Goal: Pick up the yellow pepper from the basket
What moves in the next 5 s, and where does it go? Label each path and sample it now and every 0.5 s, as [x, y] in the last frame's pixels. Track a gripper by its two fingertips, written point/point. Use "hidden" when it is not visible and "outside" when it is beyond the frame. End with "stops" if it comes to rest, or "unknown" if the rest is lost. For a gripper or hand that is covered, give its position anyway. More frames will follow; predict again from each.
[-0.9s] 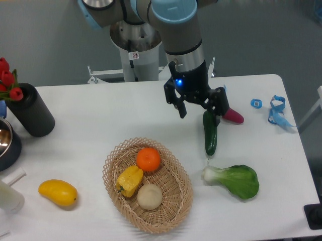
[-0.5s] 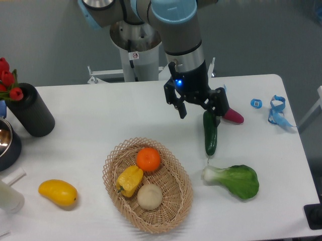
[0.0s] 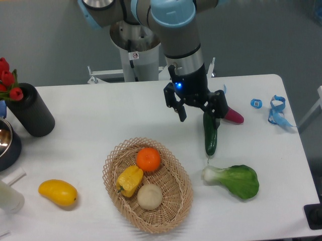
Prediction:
yellow pepper: [129, 181] [129, 181] [129, 181] [129, 181] [129, 181] [129, 181] [129, 181] [129, 183] [129, 184] [130, 184] [137, 180]
gripper: [216, 127]/[185, 120] [206, 138]/[174, 134] [173, 151]/[141, 148] [152, 161]/[121, 157] [145, 177]/[121, 163] [145, 187]/[123, 172] [141, 188]/[120, 172] [139, 188]/[121, 175] [134, 186]/[128, 181] [135, 186]/[128, 182] [145, 178]/[135, 174]

